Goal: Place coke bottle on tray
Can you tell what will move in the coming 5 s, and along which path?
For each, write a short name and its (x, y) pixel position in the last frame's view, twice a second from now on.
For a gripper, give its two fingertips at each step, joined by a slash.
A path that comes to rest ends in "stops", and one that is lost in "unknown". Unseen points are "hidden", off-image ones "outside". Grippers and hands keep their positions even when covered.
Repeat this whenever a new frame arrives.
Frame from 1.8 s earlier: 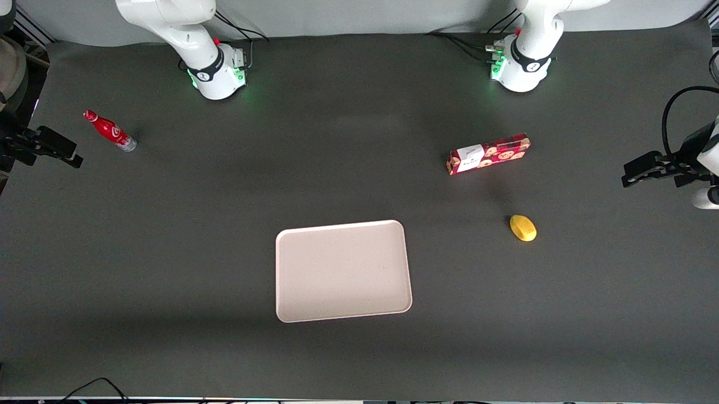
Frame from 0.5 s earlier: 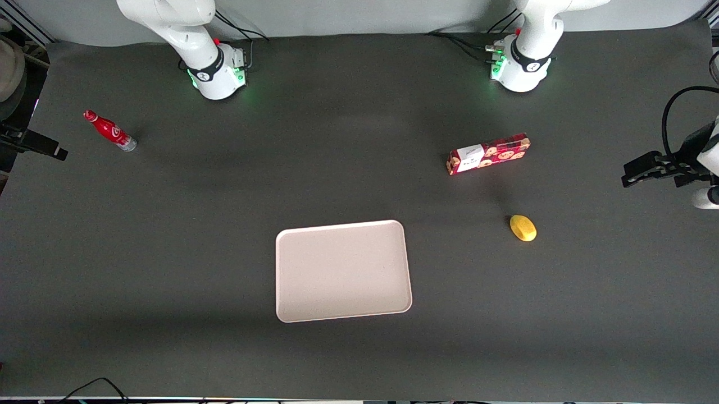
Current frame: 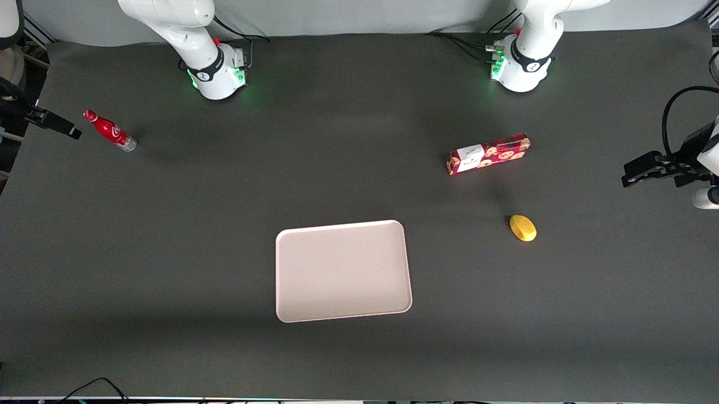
red coke bottle: (111, 131) (111, 131) (111, 131) (111, 131) (111, 131) (111, 131) (110, 131) (109, 132) (104, 132) (82, 129) (42, 125)
gripper: (49, 126)/(79, 136) (58, 110)/(80, 123) (70, 101)/(88, 115) (78, 103)/(95, 118) (81, 103)/(97, 118) (86, 104)/(101, 119) (89, 109)/(101, 120) (93, 116)/(100, 122) (89, 117)/(96, 122) (71, 114)/(79, 119) (21, 104)/(29, 110)

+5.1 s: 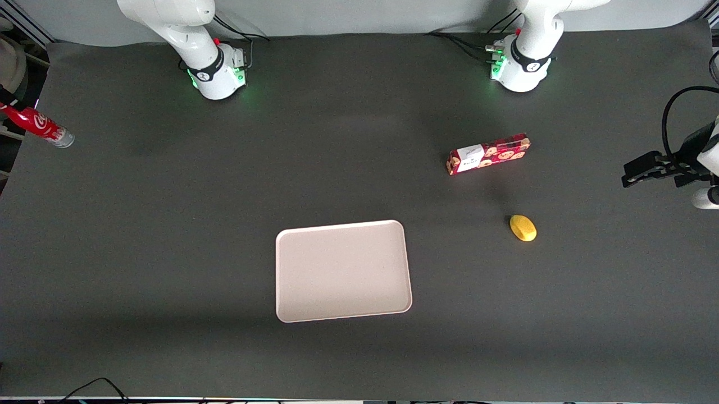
red coke bottle: (38, 125) (51, 131) (93, 150) (156, 191) (213, 221) (254, 243) (270, 259) (278, 271) (284, 278) (288, 281) (288, 283)
gripper: (17, 104)/(26, 109) (26, 110)/(36, 115) (73, 132)/(84, 136) (140, 172)/(149, 178) (205, 206)/(212, 214) (248, 226)/(253, 236) (258, 244)/(261, 255) (271, 256)/(273, 267) (277, 263)/(278, 274) (281, 264)/(282, 273) (277, 257)/(280, 285)

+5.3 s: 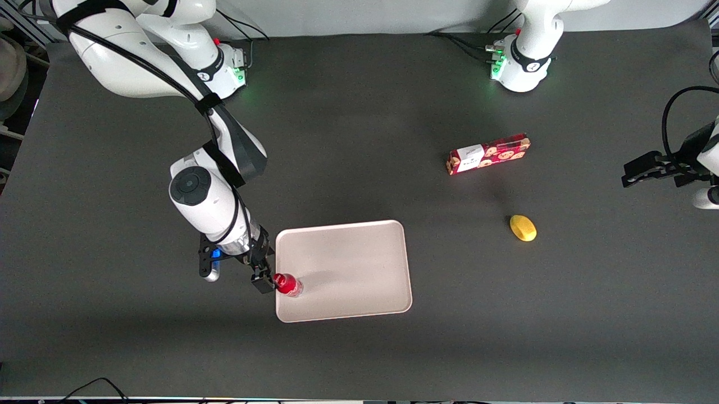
gripper: (272, 256)/(276, 288) (236, 244)/(247, 276) (155, 227)/(185, 249) (89, 196)/(123, 211) (81, 158)/(113, 171) (85, 159)/(117, 169) (98, 174)/(131, 181) (71, 175)/(107, 183) (41, 167)/(80, 173) (34, 158)/(75, 162) (56, 173)/(95, 178)

